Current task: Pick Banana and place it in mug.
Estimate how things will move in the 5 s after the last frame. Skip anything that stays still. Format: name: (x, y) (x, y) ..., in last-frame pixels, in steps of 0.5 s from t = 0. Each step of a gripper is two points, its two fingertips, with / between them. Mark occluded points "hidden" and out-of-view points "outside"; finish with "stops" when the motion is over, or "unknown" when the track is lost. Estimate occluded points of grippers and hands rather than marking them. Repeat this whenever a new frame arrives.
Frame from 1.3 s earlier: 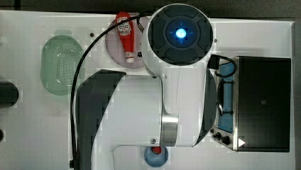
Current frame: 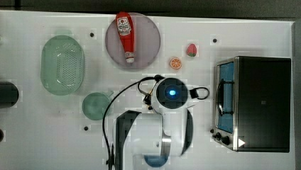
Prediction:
peeled yellow banana: (159, 99) hidden hidden hidden hidden hidden hidden hidden (85, 98) (90, 101) (97, 104)
robot gripper: (155, 94)/(177, 98) (150, 96)/(170, 99) (152, 98)/(166, 101) (155, 99)/(164, 101) (156, 98)/(164, 100) (163, 102)/(174, 104) (135, 108)/(147, 111) (107, 105)/(118, 108) (83, 99)/(93, 102) (84, 100)/(95, 104) (89, 103)/(104, 107)

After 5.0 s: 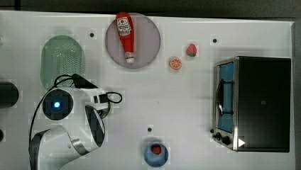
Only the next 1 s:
robot gripper: (89, 103)/(104, 108) (88, 101)/(107, 107) (129, 92)/(156, 101)

